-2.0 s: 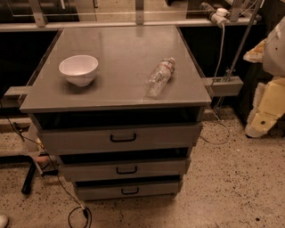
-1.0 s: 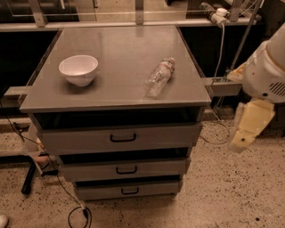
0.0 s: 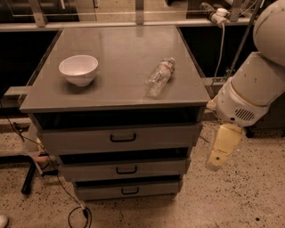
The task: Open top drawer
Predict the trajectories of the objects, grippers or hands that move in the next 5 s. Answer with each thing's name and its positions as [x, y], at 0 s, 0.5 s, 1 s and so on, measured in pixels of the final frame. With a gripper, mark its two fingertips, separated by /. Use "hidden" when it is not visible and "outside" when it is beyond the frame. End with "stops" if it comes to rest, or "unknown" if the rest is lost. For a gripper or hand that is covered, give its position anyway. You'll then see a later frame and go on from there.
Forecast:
gray top drawer: [119, 132] [119, 132] [119, 132] [119, 132] [119, 132] [119, 132] [119, 132] [119, 132] [120, 134] [120, 136] [119, 138]
robot gripper with yellow fingers: [208, 106]/[211, 168] [200, 117]/[200, 177] [189, 126]/[183, 180] [183, 124]/[175, 175] [175, 123]/[167, 172] [172, 121]/[165, 168] [170, 119]/[162, 163] [170, 121]/[163, 165] [171, 125]/[164, 170] [173, 128]/[166, 174] [175, 131]/[168, 179]

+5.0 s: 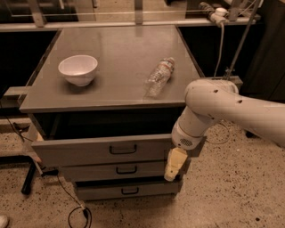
gray top drawer: [119, 138] [118, 144] [119, 148] [119, 149] [119, 150] [119, 152] [119, 158] [118, 161] stops
robot gripper with yellow fingers: [175, 131]/[168, 179] [181, 140]/[174, 189] [187, 147]/[181, 197] [186, 150]/[180, 202] [185, 154]/[180, 207] [189, 159]/[183, 214] [201, 167]/[195, 226] [203, 169]/[198, 226] [213, 178]/[208, 226] [205, 166]/[200, 224] [197, 164]/[192, 223]

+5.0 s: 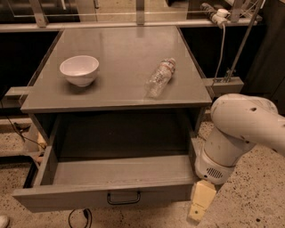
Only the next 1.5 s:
gray top drawer: [118, 162] [119, 162] [119, 165] [118, 168]
robot gripper with yellow fingers: [197, 164]/[192, 223] [198, 170]/[193, 226] [200, 173]/[196, 226] [206, 179]/[201, 226]

